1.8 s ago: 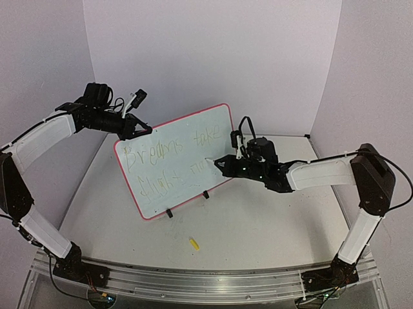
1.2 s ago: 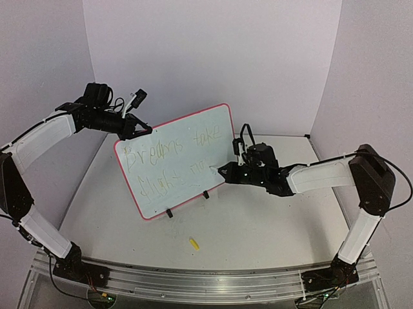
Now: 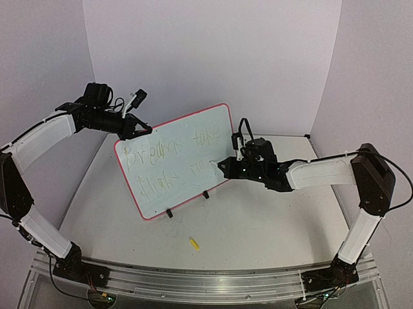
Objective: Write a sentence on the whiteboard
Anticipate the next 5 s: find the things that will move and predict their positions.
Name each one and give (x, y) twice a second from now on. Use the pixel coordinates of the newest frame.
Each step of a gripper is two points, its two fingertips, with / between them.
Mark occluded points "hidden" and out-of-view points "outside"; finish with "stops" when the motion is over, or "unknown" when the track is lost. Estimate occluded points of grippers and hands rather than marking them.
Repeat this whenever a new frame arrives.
white marker pen: (221, 165) (222, 169) (223, 167) (223, 162) (222, 161) (220, 164) (219, 162) (217, 164) (221, 169) (225, 174) (227, 173)
right gripper: (217, 165)/(218, 163) (219, 169)/(219, 166) (219, 167)/(220, 164) (219, 162)/(220, 159) (219, 161)/(220, 158) (217, 164)/(217, 161) (215, 162)/(216, 160) (214, 164)/(214, 162) (217, 169)/(217, 166) (221, 174)/(222, 171) (224, 173)/(224, 170)

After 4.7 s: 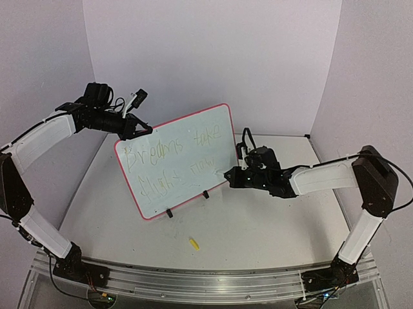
white marker pen: (226, 176) (227, 171) (227, 168) (226, 167) (235, 163) (245, 160) (255, 160) (262, 159) (262, 164) (259, 175) (262, 183)
left gripper: (152, 131)/(151, 128) (152, 131)/(151, 128) (152, 131)/(151, 128) (152, 131)/(151, 128) (153, 131)/(152, 128) (154, 136)/(152, 132) (149, 139)/(146, 134) (140, 124)/(135, 119) (149, 134)/(141, 126) (172, 178)/(165, 169) (189, 220)/(185, 214)
right gripper: (223, 176)/(224, 173) (224, 171)/(224, 169) (223, 168)/(224, 166) (223, 167)/(223, 164) (231, 163)/(232, 160) (241, 160)/(242, 158) (250, 160)/(251, 157) (258, 159)/(258, 156) (257, 164)/(257, 162) (254, 175)/(254, 172) (257, 183)/(257, 180)

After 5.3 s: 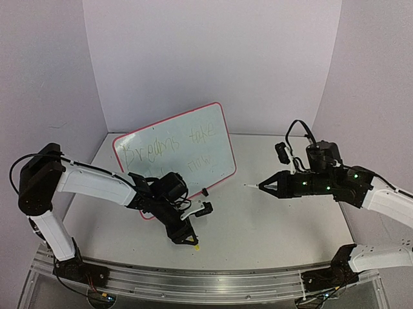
white marker pen: (263, 187) (264, 188) (264, 188) (264, 188) (265, 187) (265, 187) (251, 205) (238, 224) (230, 235) (228, 236) (226, 234)
yellow marker cap: (194, 243) (194, 246) (195, 253) (196, 253) (197, 254) (199, 254) (192, 252) (198, 250) (203, 249) stops
left gripper: (197, 243)/(196, 239) (199, 250)/(199, 247) (196, 259)/(196, 255) (195, 260)/(196, 256) (194, 259)/(195, 255) (197, 257)/(197, 253) (190, 255)/(189, 251) (196, 254)/(195, 251) (200, 253)/(199, 250) stops
right gripper: (258, 187)/(258, 185) (259, 188)/(259, 186) (259, 189)/(259, 186) (259, 189)/(259, 186) (259, 189)/(259, 186) (259, 189)/(259, 186) (247, 207)/(246, 204) (236, 226)/(235, 223) (229, 237)/(228, 234) (227, 238)/(226, 234) (225, 236)/(224, 233)

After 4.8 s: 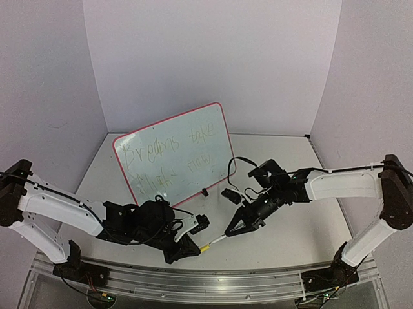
white marker pen: (226, 234) (226, 234) (226, 235) (226, 237) (225, 238) (223, 239) (221, 240) stops
right gripper: (226, 236)/(225, 233) (225, 236)/(224, 233) (226, 237)/(224, 234) (226, 238)/(225, 235) (225, 239)/(224, 236) (223, 240)/(222, 238) (221, 242)/(220, 239) (220, 242)/(218, 239) stops

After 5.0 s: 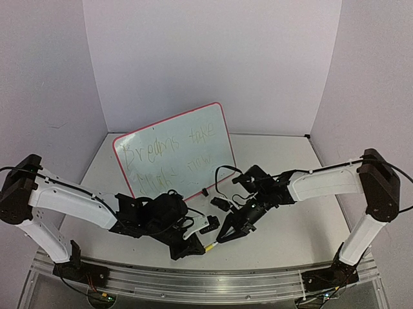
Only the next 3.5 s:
white marker pen: (219, 241) (218, 235) (244, 201) (243, 211) (243, 214) stops
yellow marker cap: (208, 248) (206, 241) (232, 202) stops
left gripper: (205, 253)/(204, 249) (209, 229)/(205, 221) (195, 210)/(191, 206) (199, 196)/(195, 190) (170, 179)/(166, 170) (120, 161)/(115, 145) (103, 169)/(98, 151) (103, 182)/(98, 164)
right gripper: (218, 243)/(216, 239) (217, 236)/(216, 233) (243, 199)/(241, 196) (251, 191)/(243, 186) (272, 179)/(264, 171) (303, 164)/(297, 153) (312, 172)/(310, 159) (311, 183)/(312, 169)

